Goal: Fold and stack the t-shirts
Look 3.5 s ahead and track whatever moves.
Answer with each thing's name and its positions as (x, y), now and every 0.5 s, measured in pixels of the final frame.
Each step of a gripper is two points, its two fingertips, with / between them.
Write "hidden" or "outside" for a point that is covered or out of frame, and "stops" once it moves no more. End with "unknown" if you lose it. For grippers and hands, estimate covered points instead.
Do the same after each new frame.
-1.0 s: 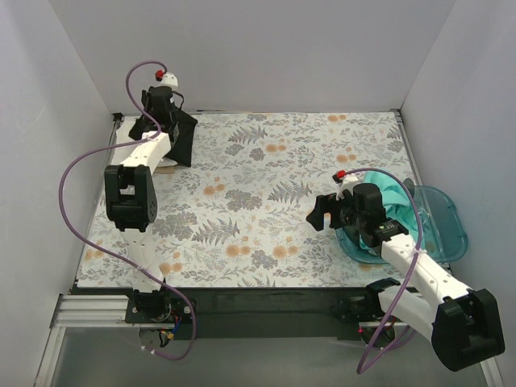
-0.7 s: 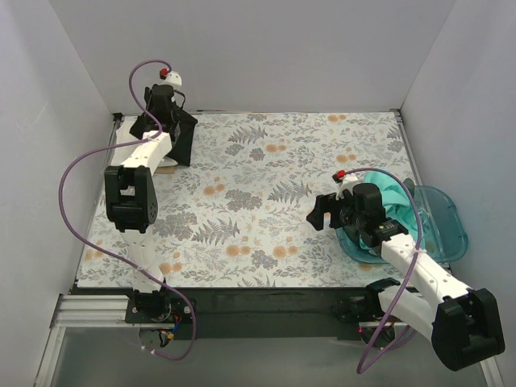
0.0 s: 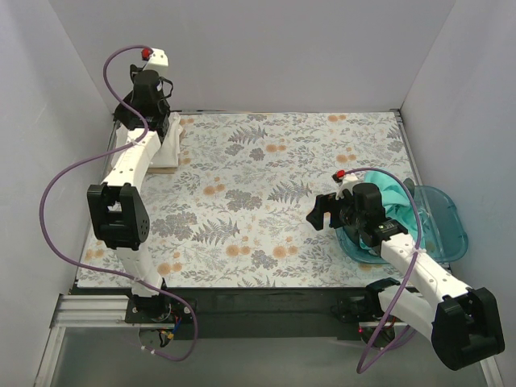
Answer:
black t-shirt: (144, 118) (148, 124) (150, 130) (147, 135) (143, 137) (139, 138) stops
robot's left gripper: (135, 87)/(137, 87) (140, 92)/(141, 92) (141, 97)/(143, 97) (136, 111)/(138, 111) (115, 118)/(135, 119) (117, 119)/(141, 116) (175, 112)/(202, 102) (201, 209)/(226, 197)

